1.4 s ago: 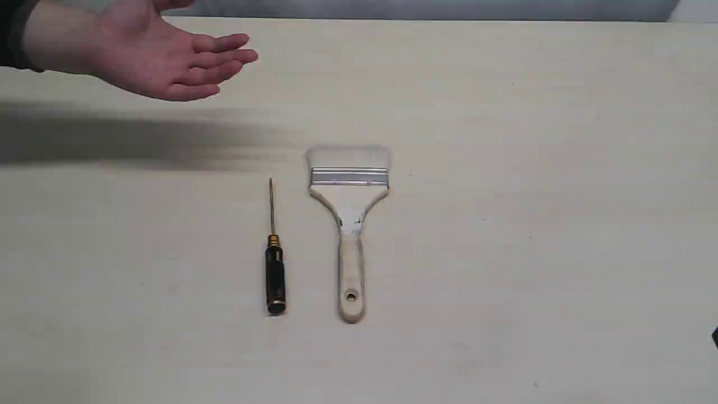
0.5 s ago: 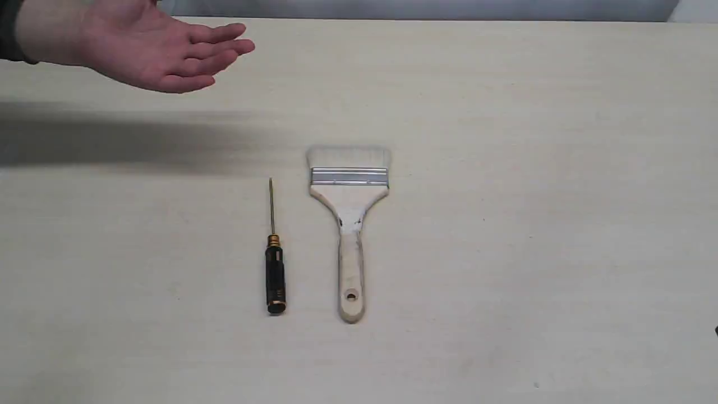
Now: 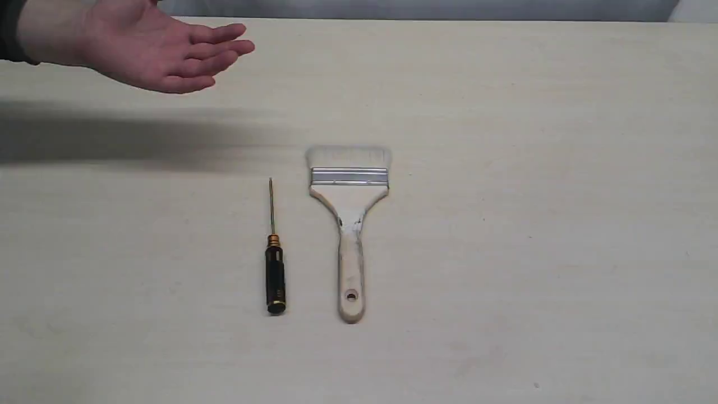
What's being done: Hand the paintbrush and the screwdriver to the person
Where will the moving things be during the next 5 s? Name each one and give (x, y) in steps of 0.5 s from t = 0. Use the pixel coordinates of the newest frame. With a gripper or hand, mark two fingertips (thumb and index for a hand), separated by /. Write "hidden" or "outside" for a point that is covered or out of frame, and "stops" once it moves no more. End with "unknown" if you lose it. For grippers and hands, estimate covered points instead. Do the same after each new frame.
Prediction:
wide wooden paintbrush: (350, 227) (350, 227) (350, 227) (350, 227) (350, 227) (350, 227) (350, 227) (350, 227) (350, 227) (343, 223) (334, 218)
person's hand: (179, 0)/(245, 28) (181, 0)/(244, 30) (183, 0)/(244, 32) (185, 0)/(245, 33) (188, 0)/(247, 35) (186, 0)/(247, 32) (187, 0)/(246, 33) (190, 1)/(245, 34) stops
robot's right gripper: outside outside outside outside outside (511, 53)/(545, 44) (361, 145)/(396, 125) (325, 216)/(356, 198) (325, 236)/(368, 214) (323, 233)/(369, 216) (315, 239)/(359, 223)

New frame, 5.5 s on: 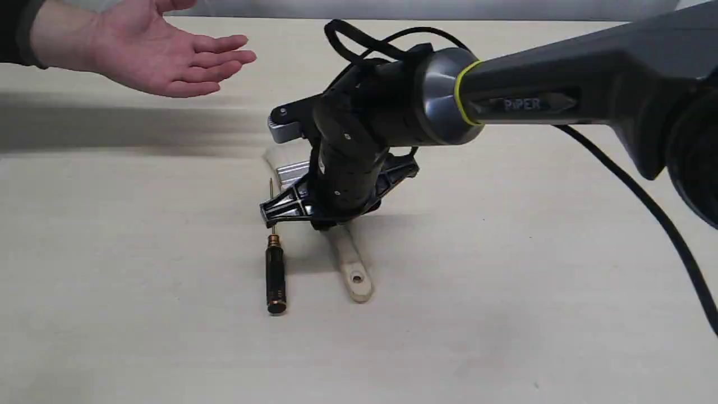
wide wooden paintbrush: (325, 213) (295, 137) (265, 62) (233, 65) (145, 81) (83, 92) hidden hidden hidden hidden hidden
black-handled screwdriver: (275, 251) (275, 251) (275, 251) (275, 251) (275, 251) (275, 251) (275, 251) (275, 250) (262, 218) (188, 119) hidden
person's hand: (195, 2)/(247, 39) (187, 6)/(241, 47) (179, 10)/(234, 54) (163, 18)/(220, 67) (108, 68)/(166, 71) (70, 104)/(127, 72) outside (152, 76)/(183, 105) (215, 23)/(261, 78) (219, 37)/(265, 94) outside
robot's right gripper: (324, 230)/(349, 220) (319, 200)/(345, 190) (255, 84)/(285, 72) (218, 78)/(245, 64) (218, 125)/(261, 103) (239, 203)/(284, 184) (255, 257)/(295, 232) (252, 261)/(294, 238) (271, 250)/(287, 240) (143, 75)/(166, 65) (131, 127)/(164, 106)

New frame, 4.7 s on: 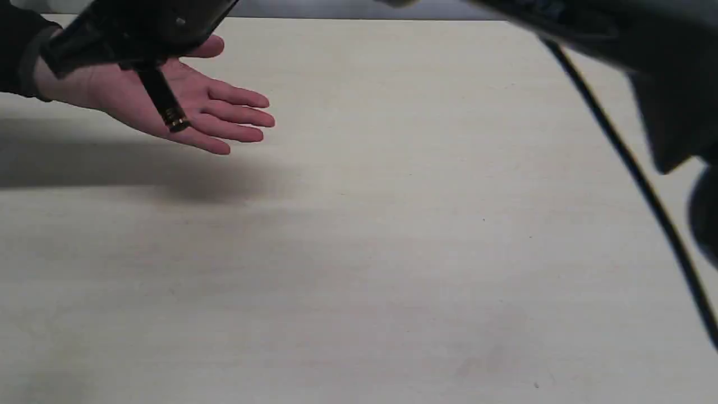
robot's right gripper: (118, 66)/(140, 56) (138, 122)/(173, 98) (284, 105)/(287, 102) (275, 155)/(279, 152) (313, 133)/(318, 129) (321, 118)/(326, 115) outside outside outside outside outside

